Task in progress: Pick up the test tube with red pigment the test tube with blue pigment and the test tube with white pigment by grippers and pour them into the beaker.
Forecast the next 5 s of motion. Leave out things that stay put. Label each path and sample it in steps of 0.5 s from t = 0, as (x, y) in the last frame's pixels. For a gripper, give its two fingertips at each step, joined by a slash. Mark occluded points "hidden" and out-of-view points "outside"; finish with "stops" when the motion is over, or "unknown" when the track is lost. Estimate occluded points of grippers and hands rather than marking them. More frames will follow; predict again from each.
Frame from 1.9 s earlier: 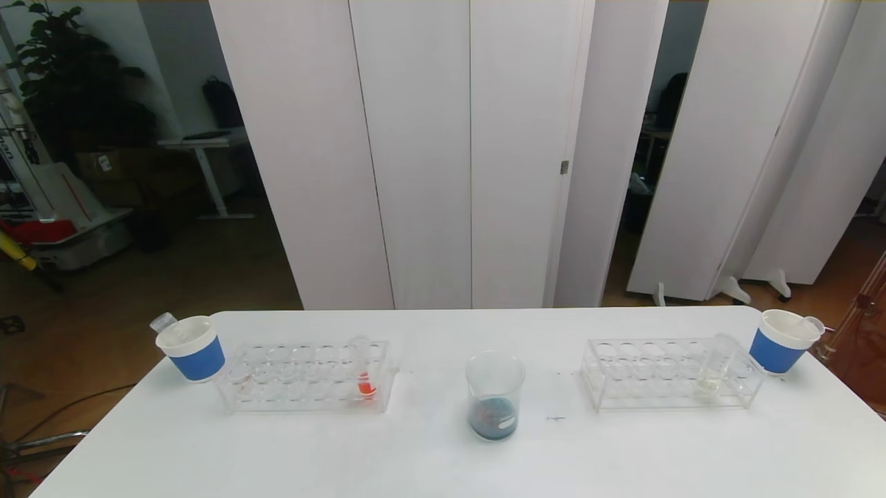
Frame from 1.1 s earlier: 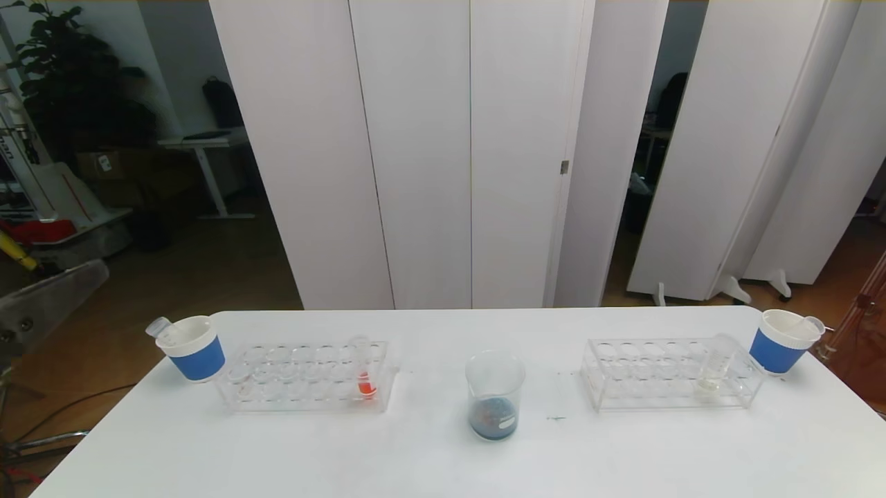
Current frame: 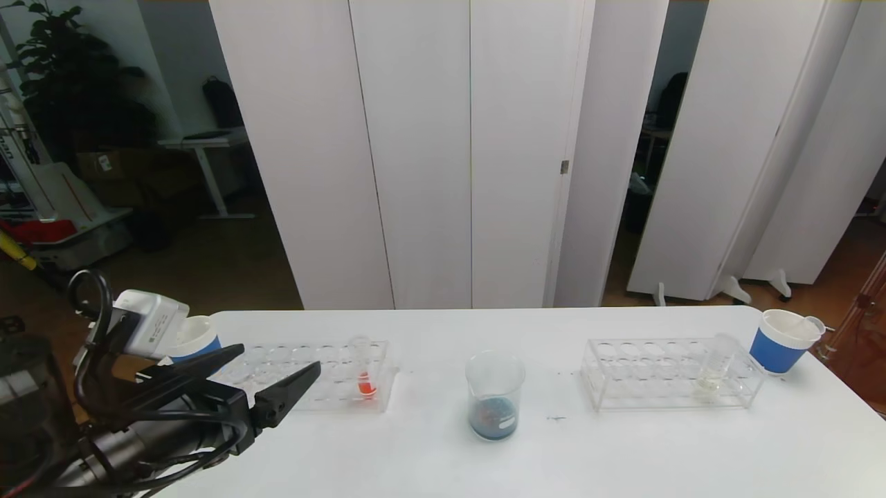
left gripper: (242, 347)/(318, 365) (272, 349)/(342, 365) (302, 351)/(366, 364) (316, 350)/(379, 359) (327, 349)/(389, 353) (328, 347)/(389, 350) (327, 346)/(388, 346) (338, 347)/(380, 347) (347, 348)/(377, 345) (347, 346)/(378, 344) (345, 336)/(376, 334)

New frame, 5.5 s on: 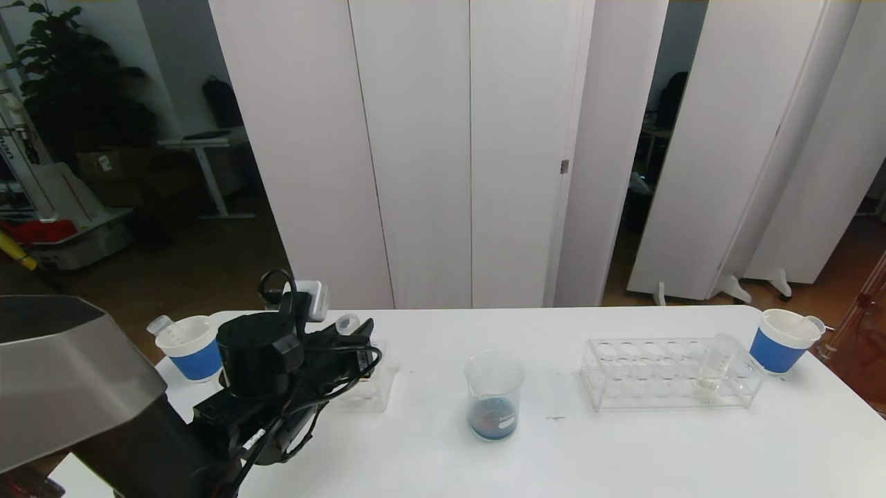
test tube with red pigment: (356, 351) (352, 327) (359, 301) (388, 294) (426, 294) (463, 295) (476, 295) (485, 299) (478, 303) (479, 299) (482, 295)
left gripper: (342, 322)/(372, 321) (334, 294)/(367, 294) (342, 269)/(378, 273) (379, 262)/(412, 272) (426, 262)/(452, 279) (473, 261)/(493, 286) (489, 269)/(505, 295) (500, 278)/(512, 306) (495, 284)/(504, 311) (499, 283)/(506, 309) (503, 281)/(509, 306)

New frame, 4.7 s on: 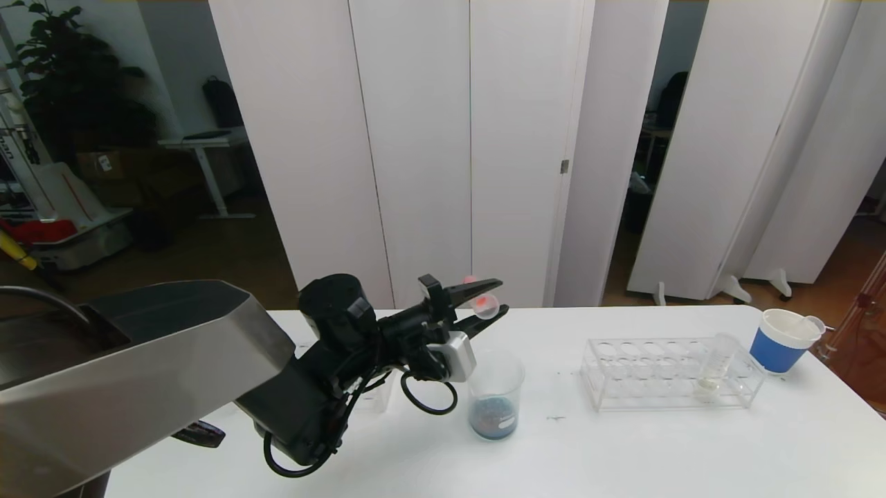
test tube with red pigment: (480, 297) (483, 294) (485, 291) (485, 286) (484, 282) (483, 278) (484, 274) (486, 269) stops
left gripper: (501, 282)/(508, 308) (504, 280)/(509, 305) (507, 278)/(510, 302) (507, 274)/(511, 298) (506, 270)/(510, 293) (505, 266)/(510, 289) (507, 262)/(510, 285) (510, 257)/(514, 281) (511, 254)/(515, 278) stops

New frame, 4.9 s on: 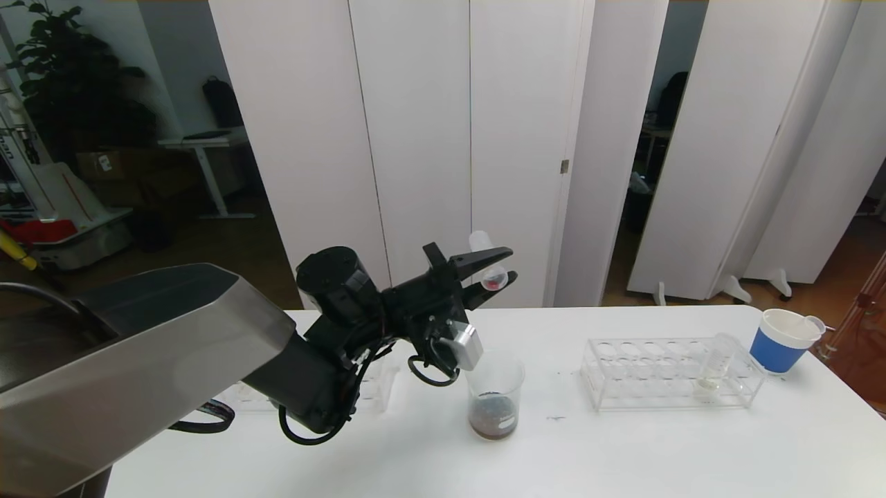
test tube with red pigment: (489, 263) (477, 263) (465, 286) (450, 290) (425, 283) (377, 215) (329, 147) (222, 172) (135, 215) (130, 243) (150, 266)
left gripper: (512, 250)/(516, 275) (501, 248)/(506, 274) (492, 269)/(493, 297) (477, 273)/(478, 305) (453, 268)/(453, 300) (398, 187)/(407, 206) (344, 106)/(360, 112) (227, 128)/(250, 133) (136, 173)/(162, 175) (128, 206)/(155, 207) (145, 235)/(173, 236)

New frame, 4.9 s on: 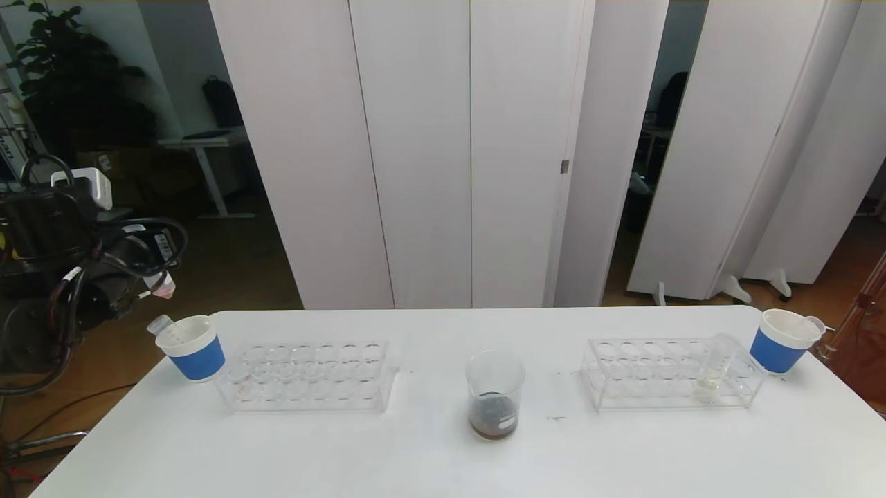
test tube with red pigment: (148, 261) (164, 295) (176, 319) (179, 333) (176, 339) stops
left gripper: (143, 230)/(170, 231) (161, 267)/(190, 267) (173, 291)/(204, 291) (171, 299)/(211, 299) (157, 288)/(212, 288) (135, 258)/(197, 258) (96, 221)/(158, 223) outside outside outside outside

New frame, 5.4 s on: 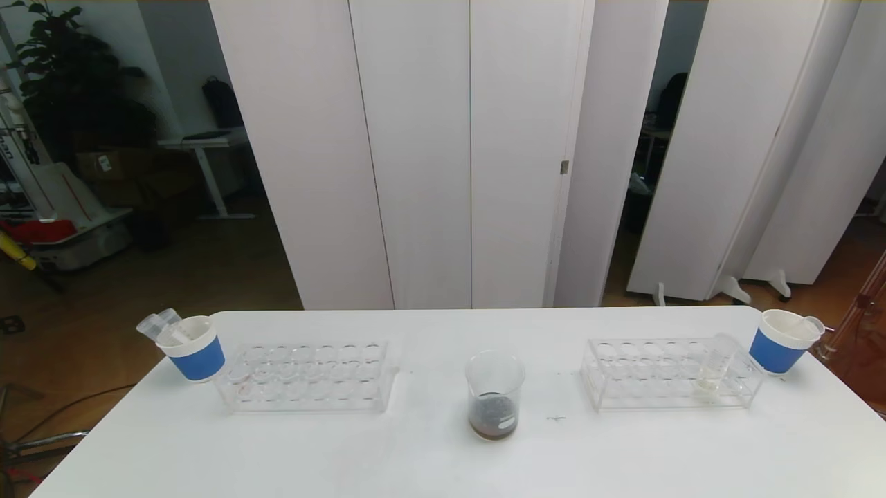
right gripper: outside outside outside outside outside outside outside outside (760, 349)/(836, 353) (729, 363)/(806, 366) (710, 357)/(784, 360)

